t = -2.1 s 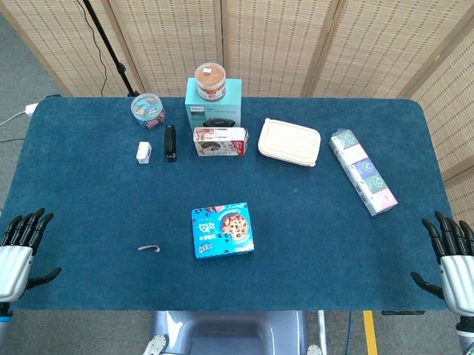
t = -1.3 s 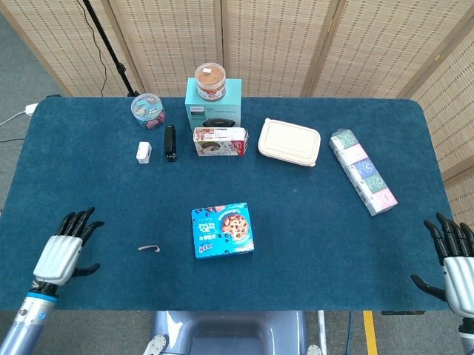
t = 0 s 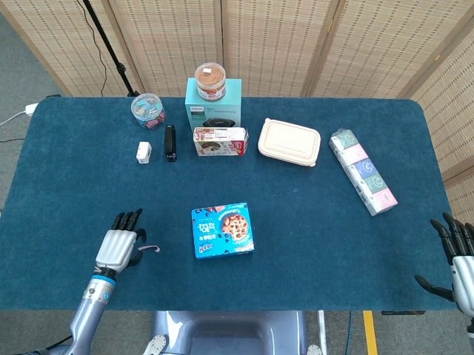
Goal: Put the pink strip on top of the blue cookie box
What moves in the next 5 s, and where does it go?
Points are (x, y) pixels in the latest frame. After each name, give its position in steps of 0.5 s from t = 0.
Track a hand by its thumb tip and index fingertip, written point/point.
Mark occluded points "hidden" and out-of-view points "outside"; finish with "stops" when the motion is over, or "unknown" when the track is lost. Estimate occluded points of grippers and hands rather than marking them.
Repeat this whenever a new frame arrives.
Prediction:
pink strip: (149, 248) (149, 248) (149, 248) (150, 245) (159, 236) (170, 227) hidden hidden hidden hidden (227, 218)
left robot hand: (141, 251)/(144, 241) (145, 251)/(147, 244) (147, 249)/(148, 245) (148, 246)/(150, 242) (157, 236)/(159, 231) (182, 225)/(185, 220) (210, 221)/(213, 217) (224, 221)/(227, 216) (229, 222)/(233, 216) (214, 216)/(229, 184) (152, 213)/(168, 172)
right robot hand: (416, 277)/(431, 220) (416, 277)/(432, 220) (416, 277)/(432, 220) (415, 277)/(432, 220) (416, 277)/(433, 220) (416, 277)/(432, 220) (415, 277)/(430, 220) (413, 277)/(427, 220) (413, 277)/(427, 220) (411, 278)/(424, 221) (397, 278)/(401, 224)

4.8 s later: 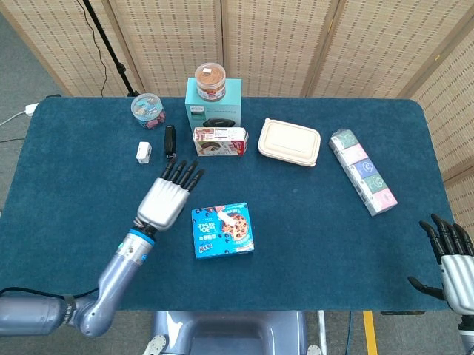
pink strip: (227, 218) (227, 218) (227, 218) (227, 218) (227, 218) (228, 219) (232, 221) (233, 221) stops
left robot hand: (183, 209)/(203, 171) (107, 219)/(115, 175) (81, 234)/(80, 187) (74, 237)/(70, 190) (74, 236)/(70, 189) (75, 237)/(71, 189) (75, 238)/(72, 190) (76, 238)/(73, 191) stops
right robot hand: (409, 278)/(420, 222) (378, 278)/(373, 226) (333, 256)/(315, 222) (277, 237)/(261, 218) (248, 237)/(232, 219) (245, 237)/(231, 220) (249, 238)/(236, 223) (254, 237)/(241, 223) (254, 240)/(241, 225) (250, 246)/(237, 231) (254, 240)/(241, 225)

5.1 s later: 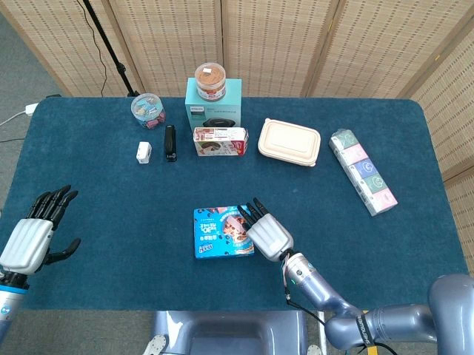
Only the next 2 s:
right robot hand: (255, 238)/(243, 223) (250, 246)/(236, 231) (253, 243)/(241, 229) (256, 237)/(245, 223) (246, 248)/(232, 234)

